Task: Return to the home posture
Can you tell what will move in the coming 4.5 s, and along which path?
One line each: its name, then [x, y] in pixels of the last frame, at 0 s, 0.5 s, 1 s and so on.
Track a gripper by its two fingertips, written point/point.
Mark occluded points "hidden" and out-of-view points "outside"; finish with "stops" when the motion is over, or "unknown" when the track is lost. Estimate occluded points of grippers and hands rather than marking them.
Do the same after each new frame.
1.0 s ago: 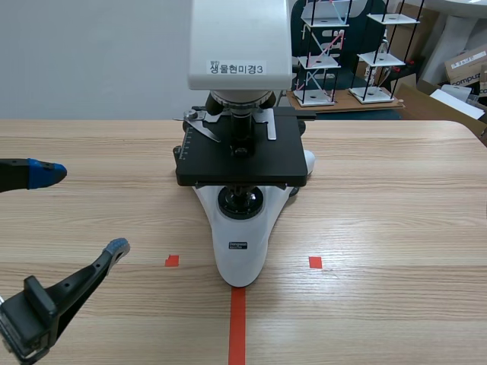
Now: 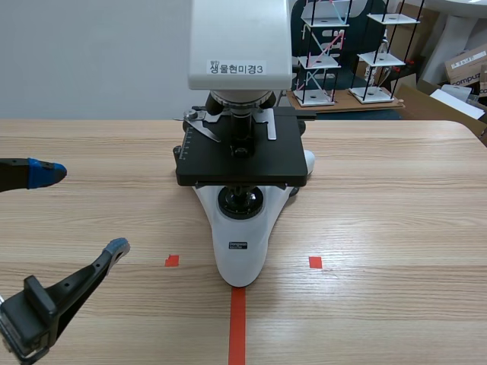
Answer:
right gripper: outside [390, 72]/[368, 83] [446, 80]/[387, 109] [408, 111]/[341, 140] [385, 135]/[320, 173] [361, 143]/[298, 189] [371, 142]/[300, 191] [392, 168]/[317, 221] [391, 177]/[319, 238] [397, 200]/[323, 266]

